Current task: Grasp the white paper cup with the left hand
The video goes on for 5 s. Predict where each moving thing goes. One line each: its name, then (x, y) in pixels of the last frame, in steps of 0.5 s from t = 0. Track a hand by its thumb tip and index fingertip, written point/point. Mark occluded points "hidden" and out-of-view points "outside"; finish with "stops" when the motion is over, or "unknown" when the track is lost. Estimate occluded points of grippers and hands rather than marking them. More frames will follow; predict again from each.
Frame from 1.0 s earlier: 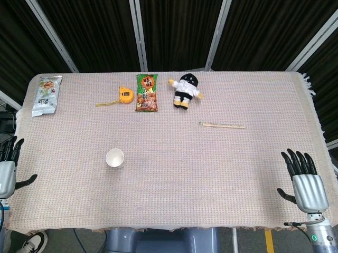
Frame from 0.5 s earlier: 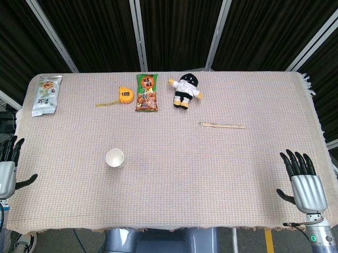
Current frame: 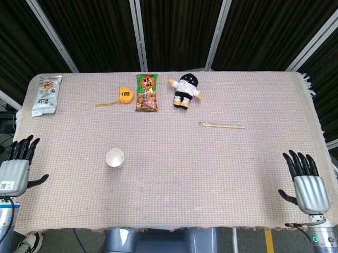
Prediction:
white paper cup: (115, 158) (115, 158) (115, 158) (117, 159) (123, 162) (117, 162) (114, 161) (116, 161) (123, 161) (132, 161) (124, 163)
left hand: (48, 176)/(39, 139) (90, 165)/(93, 133) (110, 167)/(117, 139) (117, 168)/(120, 150) (125, 169)/(125, 154) (114, 170)/(115, 151) (112, 171)/(116, 144) (119, 170)/(123, 150) (128, 169)/(129, 152) (138, 168)/(136, 152) (126, 171)/(125, 154)

